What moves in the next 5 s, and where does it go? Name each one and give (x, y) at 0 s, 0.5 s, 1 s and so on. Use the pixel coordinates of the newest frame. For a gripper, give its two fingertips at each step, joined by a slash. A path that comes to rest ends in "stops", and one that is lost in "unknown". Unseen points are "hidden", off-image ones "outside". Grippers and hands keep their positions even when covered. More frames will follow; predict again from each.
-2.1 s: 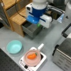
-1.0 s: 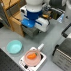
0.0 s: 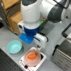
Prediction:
gripper: (29, 40)/(38, 46) (27, 46)/(36, 52) (27, 48)/(35, 55) (27, 48)/(35, 55) (28, 48)/(35, 55) (29, 48)/(36, 54) (29, 48)/(37, 54) (30, 49)/(38, 56) (31, 51)/(38, 57) (30, 51)/(38, 57) (29, 53)/(37, 59)

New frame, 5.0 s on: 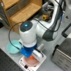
orange toy carrot: (32, 56) (32, 56) (32, 56) (32, 56) (32, 56) (32, 57) (31, 58) (31, 57) (32, 55) (32, 51) (33, 46)
gripper: (29, 53)/(37, 59) (28, 54)/(36, 60) (28, 54)/(36, 60) (29, 54)/(36, 61) (29, 54)/(36, 61) (29, 54)/(35, 60) (30, 56)/(34, 58) (30, 55)/(34, 58) (31, 53)/(34, 56) (31, 49)/(35, 52) (32, 43)/(35, 46)

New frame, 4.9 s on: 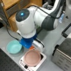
orange toy carrot: (33, 47) (35, 42) (37, 37) (38, 33) (37, 28) (36, 26) (34, 26) (33, 24) (32, 24) (31, 23) (32, 22)
gripper: (32, 44)/(35, 47) (34, 39)/(38, 41) (37, 35)/(41, 37) (36, 30)/(41, 32) (35, 27)/(40, 27) (33, 26)/(39, 25) (32, 25)/(37, 24) (30, 24)/(35, 22) (30, 25)/(34, 22) (29, 24)/(33, 22) (29, 22)/(33, 20)

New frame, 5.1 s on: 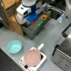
orange toy carrot: (32, 21) (34, 23) (34, 24) (34, 24) (34, 26) (34, 27) stops
gripper: (30, 22)/(33, 20) (32, 23)/(35, 21) (32, 25)/(36, 23) (32, 25)/(35, 23) (31, 26)/(35, 23) (29, 26)/(36, 23) (28, 26)/(36, 23) (27, 26)/(36, 24) (27, 24)/(37, 25) (28, 24)/(38, 25) (32, 23)/(42, 26)

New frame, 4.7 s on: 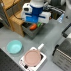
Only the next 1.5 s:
gripper: (29, 24)/(39, 26) (33, 22)/(42, 26) (34, 21)/(43, 25) (35, 23)/(44, 27)

